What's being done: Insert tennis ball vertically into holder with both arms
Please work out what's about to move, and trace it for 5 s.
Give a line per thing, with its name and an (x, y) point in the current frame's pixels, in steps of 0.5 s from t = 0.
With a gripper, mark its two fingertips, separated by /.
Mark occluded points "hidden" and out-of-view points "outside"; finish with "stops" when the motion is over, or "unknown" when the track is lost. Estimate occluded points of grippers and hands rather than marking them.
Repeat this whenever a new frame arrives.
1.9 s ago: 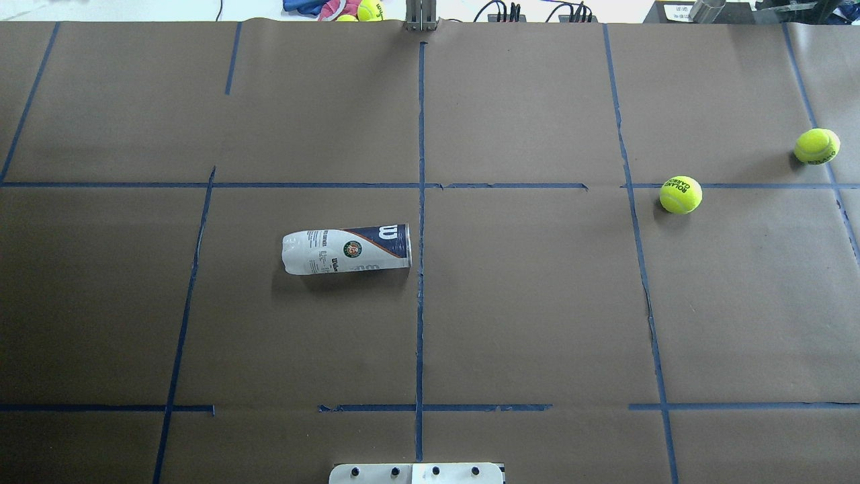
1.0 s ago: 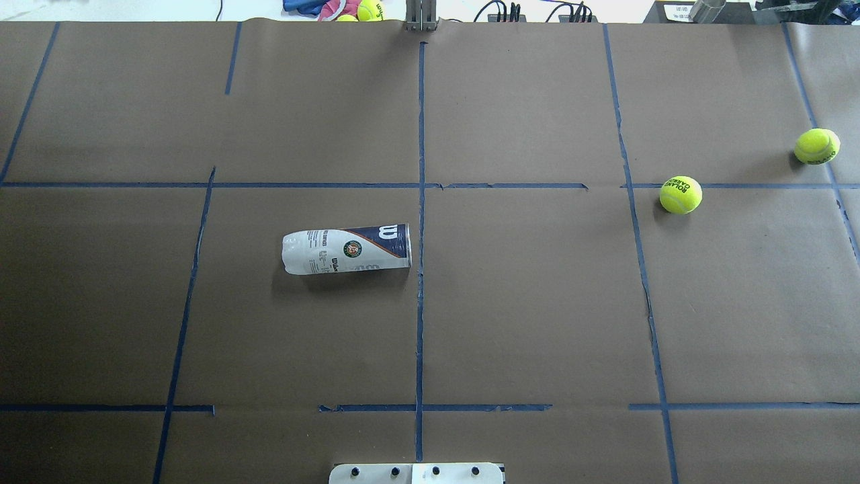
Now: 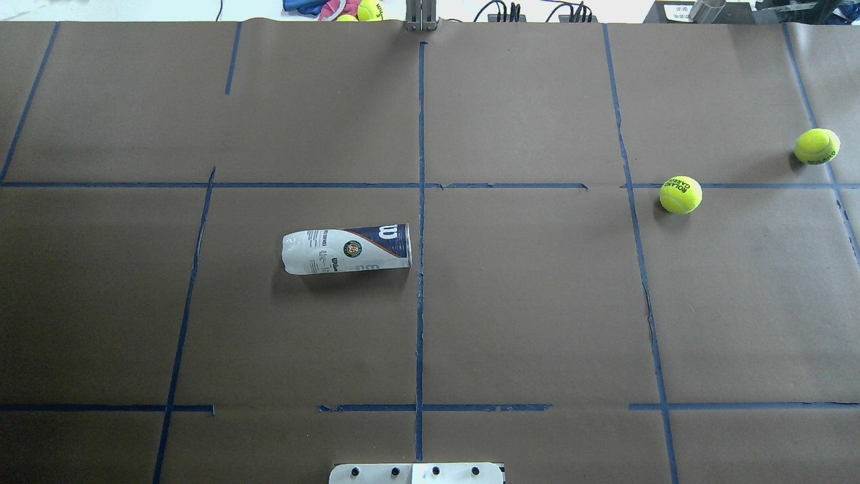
robot's left gripper: outside outside (52, 167)/(83, 196) (226, 185)/(246, 229) (328, 212)/(342, 263) (358, 203)/(362, 256) (371, 213)/(371, 265) (376, 217)/(379, 267) (381, 224)/(384, 274) stops

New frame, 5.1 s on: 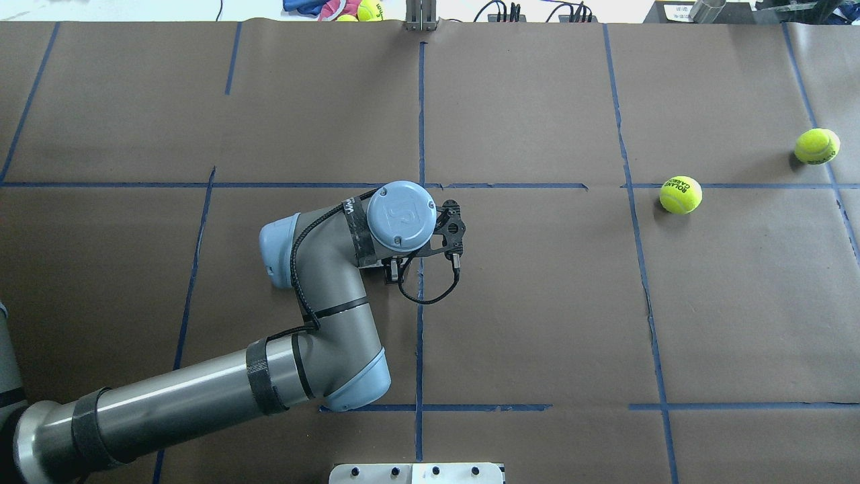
white tennis ball can: (347, 250) hidden (406, 212) (451, 172) (434, 178) (426, 199) (420, 217) (417, 222) (415, 227) stops
robot's left gripper: (385, 223)/(388, 268) (391, 220)/(393, 256) (430, 180)/(441, 218) (462, 129)/(488, 164) (429, 136)/(459, 166) (408, 163)/(442, 190) (408, 183)/(444, 213) (410, 197)/(446, 228) (403, 198)/(438, 229) stops
robot's right gripper: outside outside outside outside (824, 184)/outside (793, 170)/(833, 153) (759, 154)/(799, 140) (720, 147)/(761, 135) (696, 154)/(739, 142) (685, 168)/(727, 153) (674, 185)/(714, 170)

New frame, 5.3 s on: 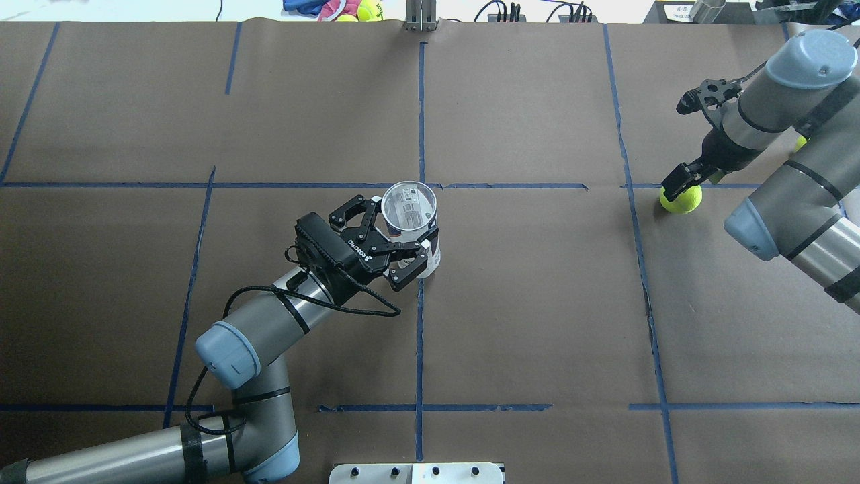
yellow tennis ball: (680, 195) (680, 193) (671, 183) (628, 154) (548, 136) (466, 168) (426, 199) (420, 227) (421, 248) stops
robot's right gripper: (667, 198)/(707, 181) (662, 207)/(700, 189) (654, 196)/(682, 183) (609, 158)/(642, 150) (522, 133)/(560, 137) (433, 171)/(473, 179) (398, 200)/(440, 206) (389, 201)/(447, 209) (434, 176)/(491, 185) (595, 137)/(647, 134) (726, 118)/(775, 105)

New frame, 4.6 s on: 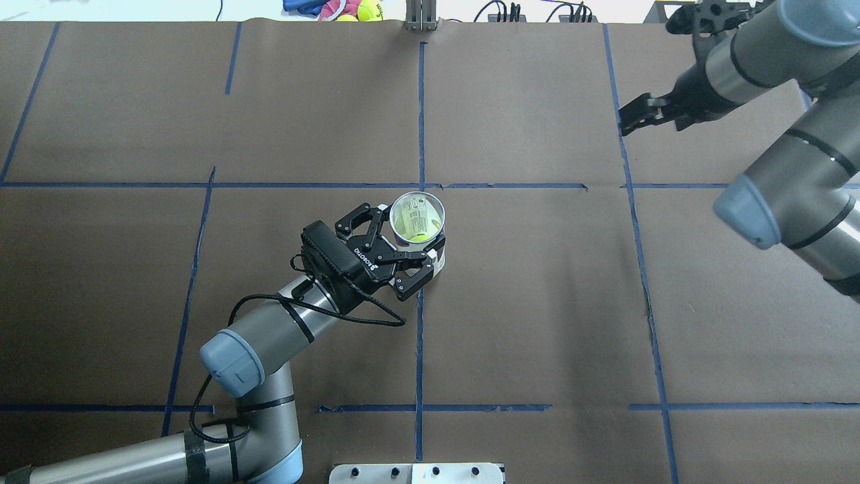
yellow tennis ball: hidden hidden (817, 147) (817, 147) (817, 147) (816, 146) (804, 137) (757, 111) (603, 140) (462, 185) (426, 191)
robot's right gripper: (624, 131)/(674, 126) (745, 120)/(794, 106) (791, 138)/(839, 123) (798, 147)/(846, 130) (792, 156)/(838, 137) (792, 158)/(836, 139) (789, 145)/(822, 130) (737, 111)/(775, 99) (568, 138)/(608, 144) (426, 182)/(468, 196) (392, 185)/(434, 198)

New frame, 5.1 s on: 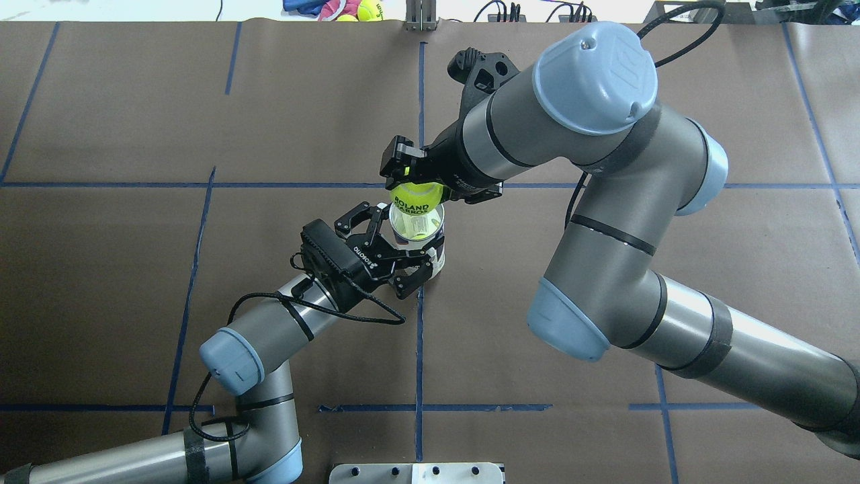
yellow tennis ball: (418, 192) (420, 208) (422, 224) (423, 235) stops
robot's left gripper: (405, 203)/(441, 235) (404, 202)/(441, 235) (402, 200)/(441, 235) (407, 189)/(450, 227) (400, 152)/(447, 191) (358, 122)/(405, 153) (259, 105)/(303, 130) (131, 88)/(176, 105) (0, 65)/(51, 81) outside outside
robot's right gripper: (391, 185)/(433, 198) (388, 182)/(446, 200) (399, 177)/(457, 196) (469, 128)/(524, 149) (550, 122)/(602, 134) (618, 119)/(670, 122) (721, 125)/(774, 118) (803, 127)/(853, 118) outside outside outside

